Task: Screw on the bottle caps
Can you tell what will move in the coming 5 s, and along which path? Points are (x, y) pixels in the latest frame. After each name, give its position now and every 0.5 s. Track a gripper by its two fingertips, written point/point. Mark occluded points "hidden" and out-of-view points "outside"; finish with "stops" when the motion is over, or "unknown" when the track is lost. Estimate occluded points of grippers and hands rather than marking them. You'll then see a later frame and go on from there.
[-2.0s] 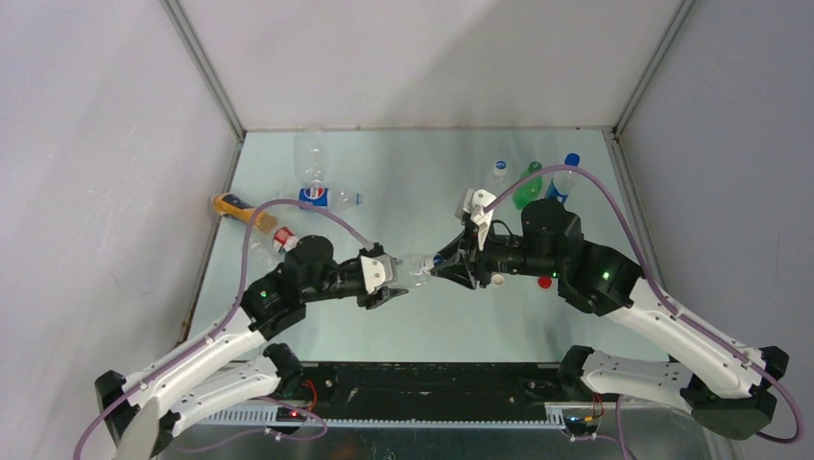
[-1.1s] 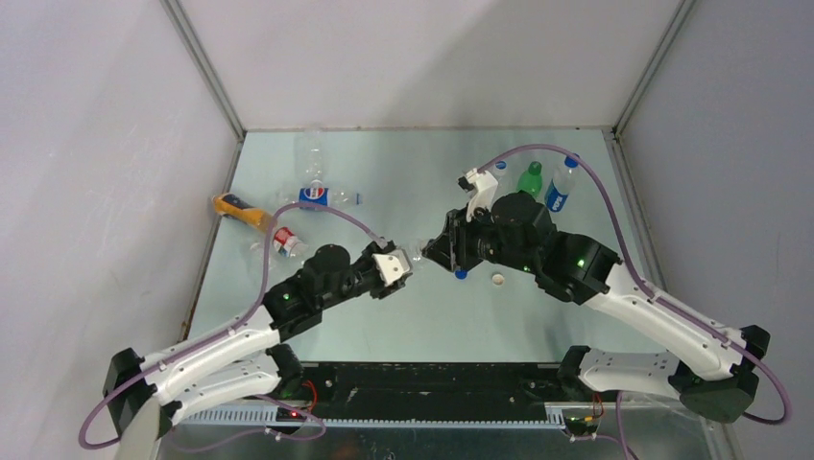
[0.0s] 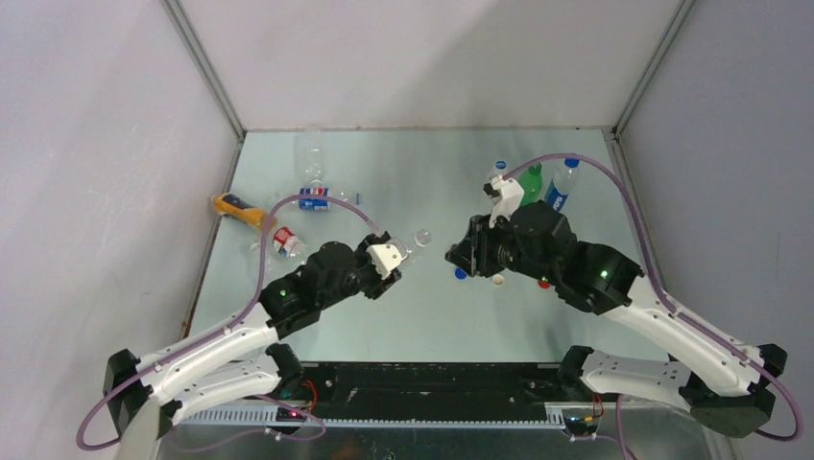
clear plastic bottle: (397, 255) (378, 243) (371, 236) (369, 234) (367, 232) (365, 231) (365, 230) (375, 236) (395, 252) (405, 267) (408, 274)
white and blue bottle cap: hidden hidden hidden hidden hidden hidden hidden hidden (468, 280) (458, 273) (448, 271)
robot's left gripper: (388, 252)/(400, 271) (364, 245)/(379, 262) (362, 242)/(377, 258) (359, 239)/(375, 255) (351, 235)/(368, 251) (350, 237)/(367, 252) (351, 235)/(368, 251) (363, 237)/(377, 255) (391, 255)/(395, 277) (395, 267)/(394, 290) (397, 270)/(395, 293)
robot's right gripper: (449, 253)/(459, 250) (456, 302)/(465, 298) (444, 313)/(457, 308) (437, 319)/(461, 299) (448, 323)/(457, 298) (450, 320)/(454, 307) (449, 316)/(451, 307) (458, 297)/(461, 288) (471, 285)/(472, 272) (454, 278)/(454, 264) (445, 277)/(444, 263)

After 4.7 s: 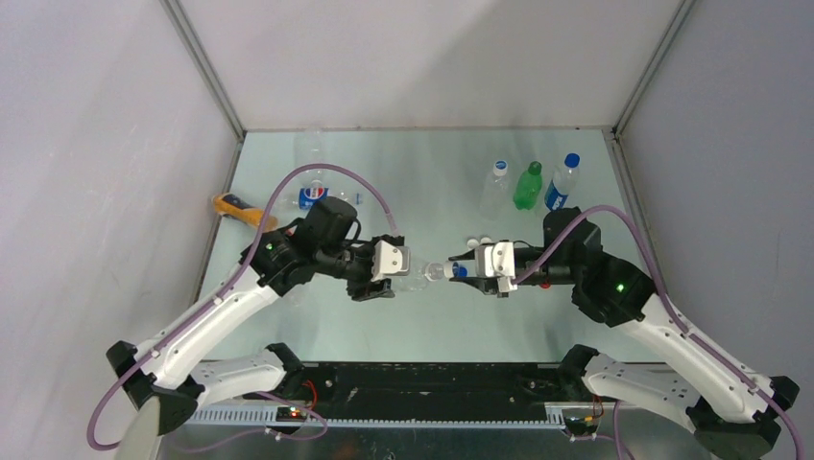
clear plastic bottle: (408, 273) (408, 274) (407, 274) (406, 274) (400, 272) (395, 266) (395, 261) (395, 256) (399, 254) (409, 252) (415, 269)
white and blue bottle cap: (452, 269) (445, 272) (442, 273) (440, 273) (434, 268) (430, 259) (429, 253) (429, 246) (429, 241) (435, 234) (441, 252)
robot's left gripper: (396, 271)/(395, 294) (396, 272)/(394, 296) (395, 273)/(393, 296) (391, 273)/(390, 296) (388, 268)/(391, 291) (388, 258)/(392, 281) (388, 253)/(395, 274) (391, 250)/(398, 271) (400, 247)/(409, 268) (400, 255)/(408, 274) (410, 276)/(412, 297)
robot's right gripper: (449, 274)/(449, 260) (444, 277)/(442, 263) (440, 279)/(438, 265) (438, 279)/(436, 266) (432, 273)/(433, 261) (427, 263)/(432, 254) (426, 253)/(432, 248) (426, 244)/(434, 241) (418, 246)/(436, 240) (440, 258)/(461, 235) (456, 273)/(461, 236)

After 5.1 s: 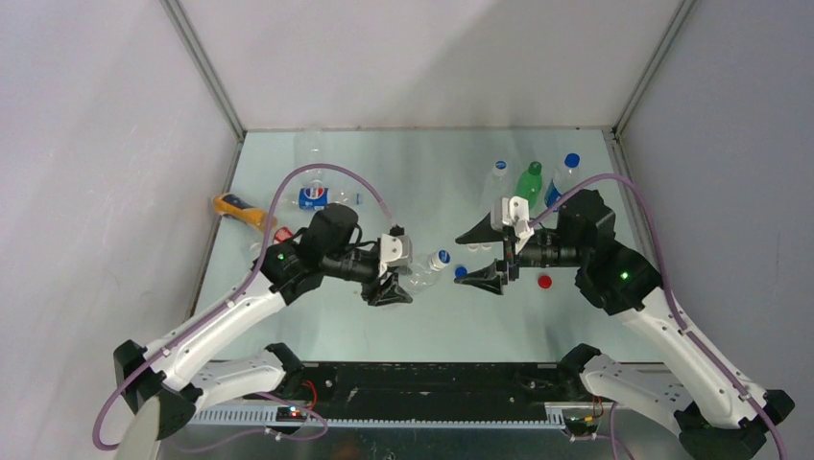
clear plastic bottle: (417, 274) (418, 278) (418, 277) (414, 262) (410, 252) (413, 255) (419, 273) (416, 276) (410, 272) (406, 257) (411, 263)
white and blue bottle cap: (443, 258) (444, 264) (444, 263) (442, 248) (438, 237) (442, 241) (452, 266) (450, 272) (443, 268) (436, 248) (440, 256)
robot's left gripper: (412, 277)/(412, 298) (410, 284)/(409, 305) (411, 281)/(410, 302) (407, 261)/(412, 283) (400, 241)/(410, 261) (406, 257)/(412, 277) (411, 275)/(411, 297) (410, 277)/(409, 299) (404, 268)/(406, 290) (393, 252)/(400, 273) (398, 257)/(401, 279)
robot's right gripper: (455, 276)/(456, 241) (445, 279)/(443, 253) (442, 272)/(441, 258) (439, 258)/(443, 247) (434, 246)/(450, 237) (463, 272)/(476, 231) (455, 285)/(456, 251) (451, 283)/(450, 263) (444, 272)/(446, 258) (432, 253)/(440, 247) (451, 283)/(457, 246)

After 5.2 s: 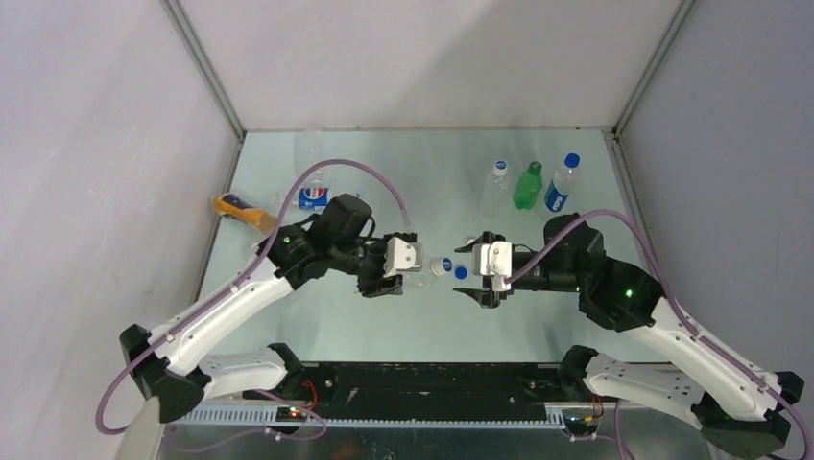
clear plastic bottle: (415, 269) (416, 278) (416, 283) (406, 271) (403, 261) (415, 279) (418, 287) (412, 280) (399, 263) (400, 258) (409, 270)
white and blue bottle cap: (444, 266) (445, 274) (444, 278) (438, 264) (435, 255) (445, 278) (449, 288) (442, 278) (432, 258) (430, 252) (438, 270)
robot's left gripper: (403, 269)/(402, 291) (403, 278)/(400, 299) (401, 281)/(398, 303) (392, 255)/(396, 277) (387, 247)/(393, 268) (406, 278)/(403, 300) (407, 282)/(403, 304) (398, 274)/(398, 297) (383, 245)/(389, 265) (397, 258)/(397, 281) (401, 272)/(398, 294)
robot's right gripper: (453, 285)/(454, 251) (447, 290)/(444, 265) (441, 283)/(440, 273) (435, 263)/(441, 260) (439, 257)/(456, 235) (452, 286)/(449, 252) (451, 296)/(446, 277) (439, 283)/(439, 270) (428, 255)/(435, 253) (444, 277)/(446, 246) (444, 287)/(441, 267)

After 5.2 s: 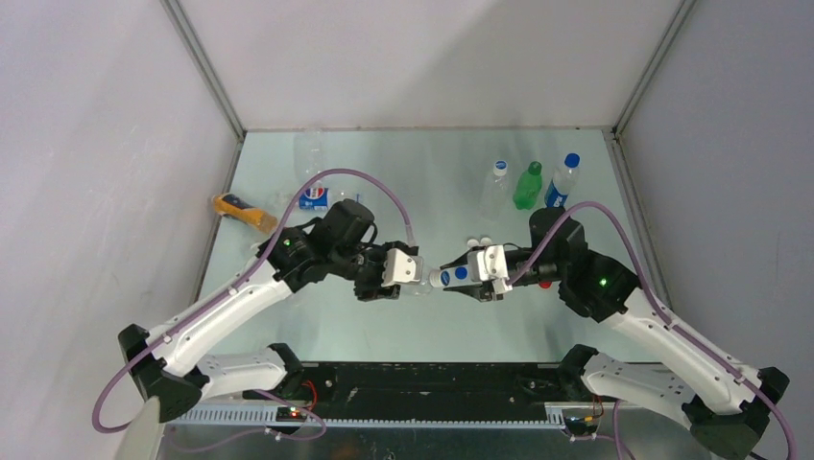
clear plastic bottle: (413, 276) (402, 272) (406, 263) (414, 272) (423, 280) (422, 280) (417, 269) (418, 254) (423, 247) (429, 247) (437, 244)
white and blue bottle cap: (441, 278) (436, 271) (435, 258) (442, 268) (450, 277) (450, 278) (445, 262) (441, 238) (444, 227) (450, 227) (458, 221)
robot's left gripper: (401, 274)/(398, 296) (396, 266)/(396, 288) (391, 243)/(396, 263) (396, 241)/(401, 263) (411, 276)/(409, 298) (410, 280)/(407, 303) (407, 259)/(411, 281) (411, 248)/(420, 269) (423, 242)/(433, 262) stops
robot's right gripper: (443, 287)/(440, 269) (434, 274)/(436, 262) (433, 255)/(440, 254) (459, 268)/(469, 235) (455, 293)/(453, 264) (450, 289)/(448, 275) (450, 269)/(454, 263) (456, 269)/(476, 239) (442, 250)/(464, 228) (436, 236)/(453, 221) (442, 228)/(449, 222)

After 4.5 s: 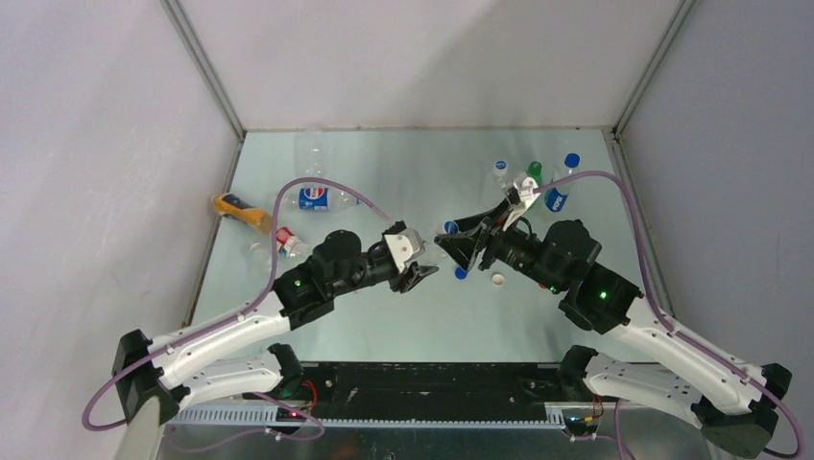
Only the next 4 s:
clear plastic bottle: (430, 247) (437, 243) (476, 230) (523, 214) stops
white and blue bottle cap: (450, 227) (459, 220) hidden hidden hidden hidden hidden hidden (538, 184)
robot's left gripper: (429, 246)/(438, 267) (423, 243)/(437, 267) (356, 220)/(389, 246) (317, 231)/(354, 250) (317, 236)/(354, 256) (316, 234)/(353, 254) (316, 233)/(353, 254) (316, 233)/(353, 253) (295, 227)/(336, 246)
robot's right gripper: (436, 236)/(452, 222) (444, 227)/(450, 222) (506, 219)/(517, 216) (545, 191)/(556, 192) (537, 175)/(547, 177) (530, 182)/(540, 184) (528, 182)/(542, 184) (521, 185)/(552, 190) (553, 186)/(597, 191)

